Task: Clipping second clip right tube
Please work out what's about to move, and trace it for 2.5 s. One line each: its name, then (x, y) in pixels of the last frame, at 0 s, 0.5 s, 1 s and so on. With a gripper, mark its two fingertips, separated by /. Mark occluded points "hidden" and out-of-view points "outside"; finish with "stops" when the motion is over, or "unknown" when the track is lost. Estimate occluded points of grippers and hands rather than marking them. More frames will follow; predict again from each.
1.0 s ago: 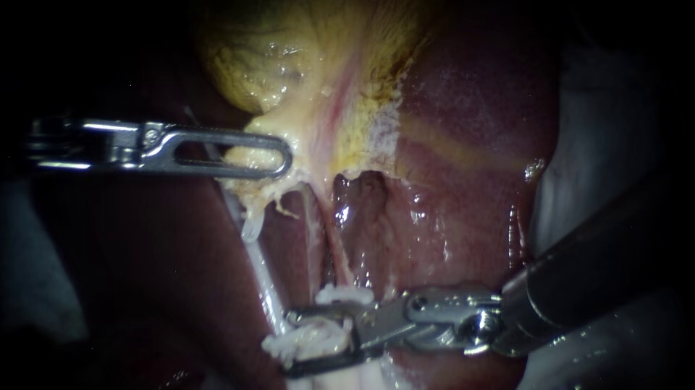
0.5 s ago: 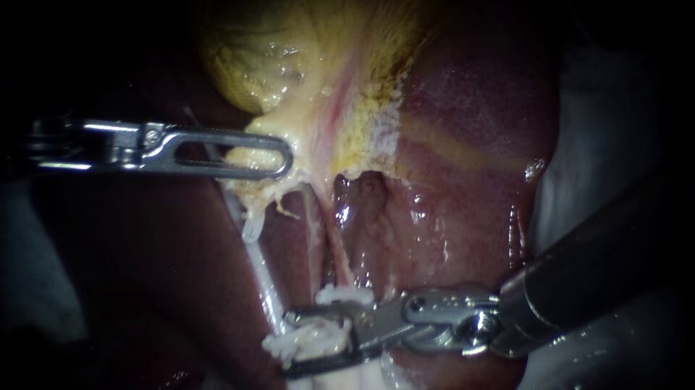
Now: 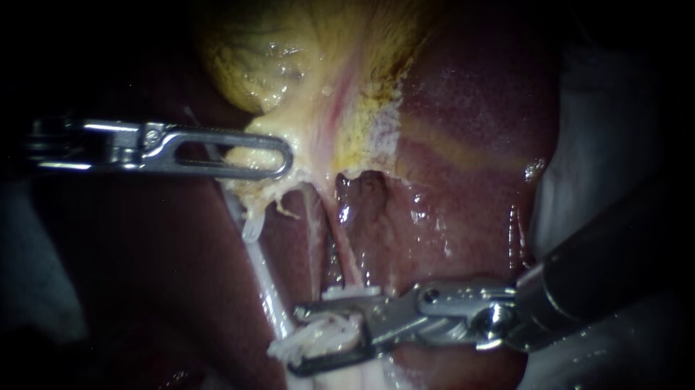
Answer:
white surgical clip: (328, 336) (362, 298) (369, 289) (362, 286) (346, 287) (331, 289)
thin pink tube: (343, 249) (336, 249) (333, 251) (331, 252) stops
right gripper: (298, 311)/(292, 369) (329, 271)/(325, 331) (340, 259)/(329, 321) (333, 260)/(322, 314) (315, 270)/(308, 307) (297, 280)/(294, 301)

